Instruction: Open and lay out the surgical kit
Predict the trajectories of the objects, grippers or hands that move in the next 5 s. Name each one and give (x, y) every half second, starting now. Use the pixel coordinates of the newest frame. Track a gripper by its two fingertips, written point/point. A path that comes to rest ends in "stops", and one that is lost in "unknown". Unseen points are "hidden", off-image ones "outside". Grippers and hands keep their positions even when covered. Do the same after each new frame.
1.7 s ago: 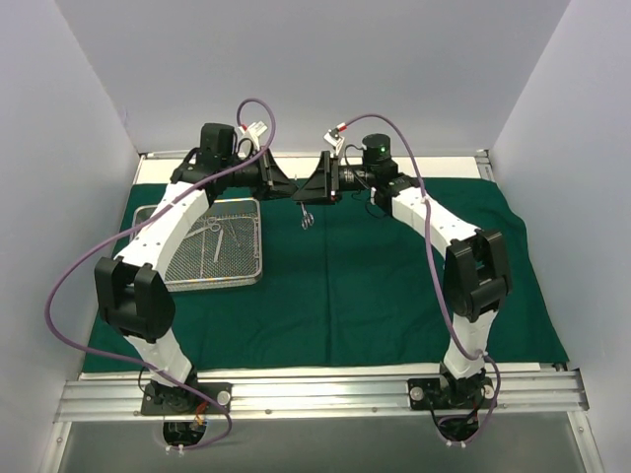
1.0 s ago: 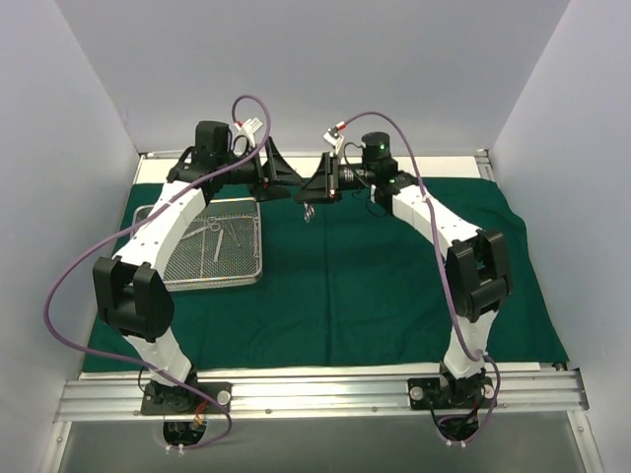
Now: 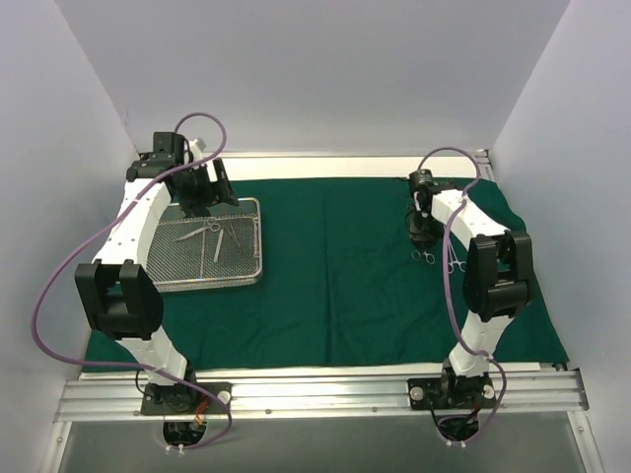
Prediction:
left gripper: (210, 216)/(239, 204) (201, 220)/(230, 207) (191, 224)/(221, 211) (182, 229)/(212, 214) (182, 228)/(209, 215) (184, 227)/(206, 218) (181, 227)/(202, 220) (182, 230)/(201, 226) (185, 235)/(201, 232) (189, 236)/(196, 233) (181, 233)/(188, 230)
right gripper: (420, 248)/(424, 248) (421, 251)/(425, 251) (421, 254)/(425, 254) (422, 257)/(426, 257) (414, 246)/(428, 246) (405, 226)/(424, 227) (389, 218)/(411, 219) (387, 221)/(409, 222) stops

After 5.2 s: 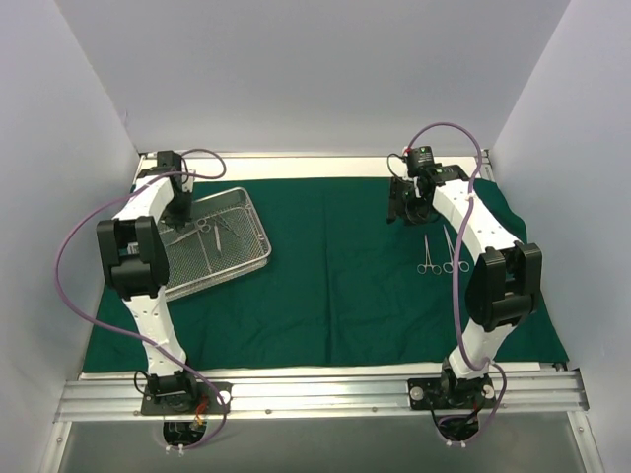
left gripper: (177, 231)/(183, 229) (183, 226)/(194, 225) (199, 223)/(206, 221) (200, 224)/(208, 224) (200, 224)/(209, 225) (199, 224)/(209, 226) (196, 226)/(206, 226) (188, 228)/(200, 228) (167, 237)/(184, 236) (168, 247)/(181, 245) (170, 247)/(179, 245)

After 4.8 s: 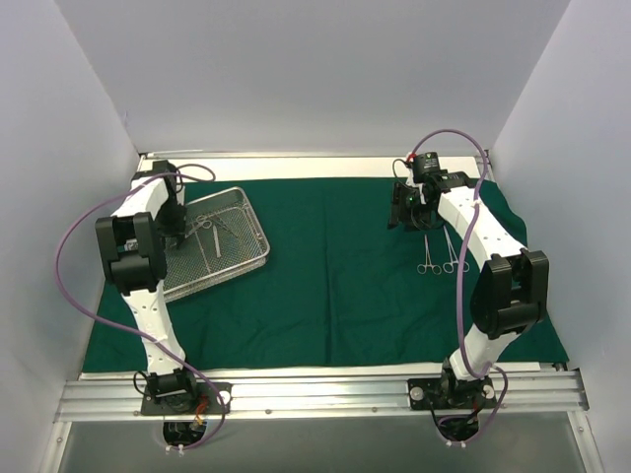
steel scissors: (193, 230) (186, 229) (180, 227) (178, 221) (193, 233) (216, 228) (240, 226) (262, 235) (274, 242) (283, 251) (322, 251)
left gripper: (170, 247)/(179, 245) (171, 247)/(178, 245) (173, 245)/(176, 245) (169, 239)/(173, 238) (185, 239)/(190, 237) (205, 230)/(210, 227) (225, 226)/(229, 223) (240, 234)/(245, 231) (249, 237)/(253, 235) (243, 231)/(257, 228) (235, 225)/(255, 223)
right gripper: (388, 229)/(409, 230) (388, 229)/(409, 230) (388, 228)/(409, 230) (388, 226)/(409, 228) (373, 212)/(393, 214) (341, 199)/(361, 200) (305, 203)/(324, 202) (277, 223)/(293, 220) (260, 244)/(271, 241) (268, 244)/(274, 242) (310, 240)/(314, 239)

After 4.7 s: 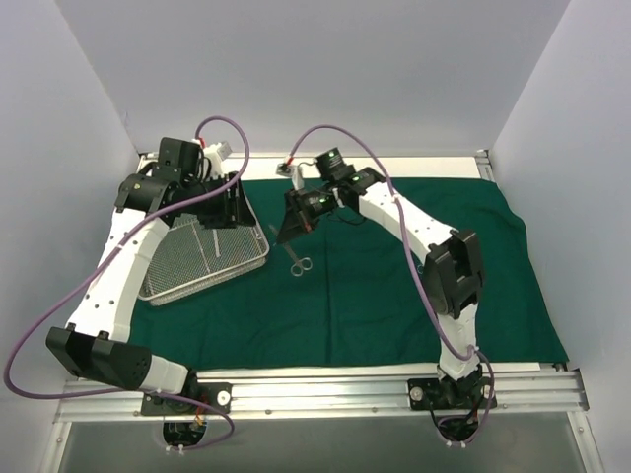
steel scissors: (291, 253) (349, 249) (404, 245) (404, 251) stops
left gripper: (237, 228)/(256, 225) (234, 224)/(254, 222) (231, 220)/(253, 219) (231, 222)/(254, 221) (230, 221)/(252, 219) (228, 221)/(251, 218) (218, 224)/(240, 219) (211, 225)/(231, 216) (216, 219)/(234, 208) (221, 220)/(237, 208) (227, 224)/(241, 213)
right gripper: (276, 242)/(280, 240) (340, 237)/(344, 237) (400, 233)/(404, 234) (399, 239)/(403, 240) (397, 241)/(401, 242) (396, 244)/(402, 245) (393, 228)/(406, 230) (388, 210)/(408, 213) (386, 215)/(406, 217) (387, 219)/(408, 221) (388, 223)/(409, 225)

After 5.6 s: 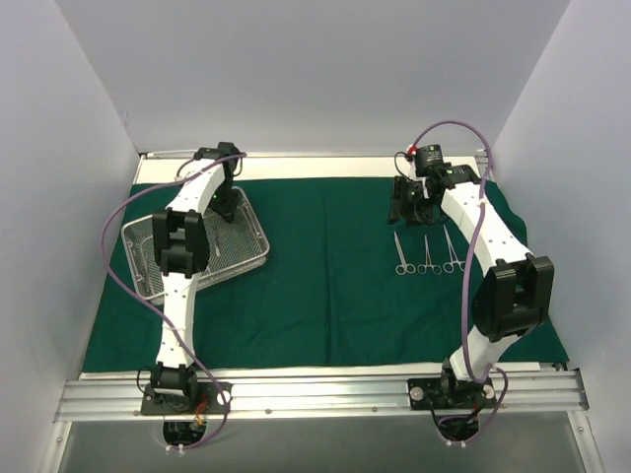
wire mesh tray: (194, 245) (191, 251) (188, 254) (188, 250) (188, 248) (186, 247) (184, 246) (185, 245) (196, 245) (208, 244) (217, 242)
steel tweezers: (227, 214) (224, 220) (221, 224) (225, 223) (229, 224) (229, 225) (231, 229) (235, 236) (230, 227) (235, 219) (269, 209)
flat steel scalpel handle: (216, 241) (213, 247) (210, 252) (211, 250) (212, 249) (212, 249) (211, 248) (211, 246) (220, 244) (229, 241) (236, 238)
left gripper: (230, 223)/(235, 218) (227, 228)/(231, 224) (225, 233)/(229, 230) (228, 236)/(232, 233) (231, 238)/(235, 235) (231, 238)/(235, 236) (234, 241)/(238, 238) (241, 245)/(245, 242) (233, 233)/(237, 230) (234, 222)/(238, 220) (268, 217)/(270, 214)
right gripper: (388, 223)/(409, 225) (381, 216)/(402, 218) (357, 210)/(378, 212) (292, 216)/(310, 218) (258, 230)/(275, 231) (246, 243)/(257, 242) (247, 246)/(253, 245) (248, 242)/(253, 242) (259, 234)/(269, 235) (275, 219)/(291, 221) (288, 199)/(304, 203)

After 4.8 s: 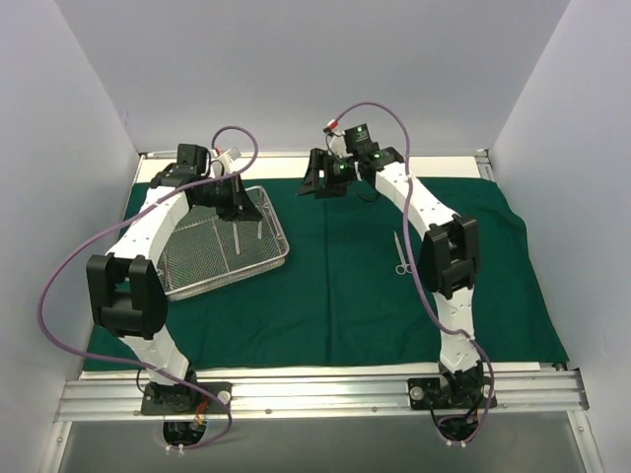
steel tweezers: (260, 218) (279, 201) (283, 200) (284, 199) (291, 199) (312, 201) (359, 225) (381, 251) stops
left gripper: (259, 220)/(262, 217) (277, 214)/(279, 211) (283, 212)/(285, 209) (284, 208)/(286, 205) (278, 207)/(285, 201) (256, 209)/(274, 201) (211, 221)/(239, 213) (196, 234)/(224, 223) (210, 236)/(233, 229) (222, 240)/(240, 236) (226, 240)/(241, 238)
right gripper: (298, 194)/(317, 197) (280, 202)/(292, 207) (286, 190)/(295, 194) (282, 189)/(287, 192) (286, 191)/(289, 194) (307, 199)/(311, 200) (355, 223)/(359, 223) (379, 250)/(383, 250) (377, 243)/(388, 243) (373, 230)/(392, 229) (371, 226)/(393, 224)

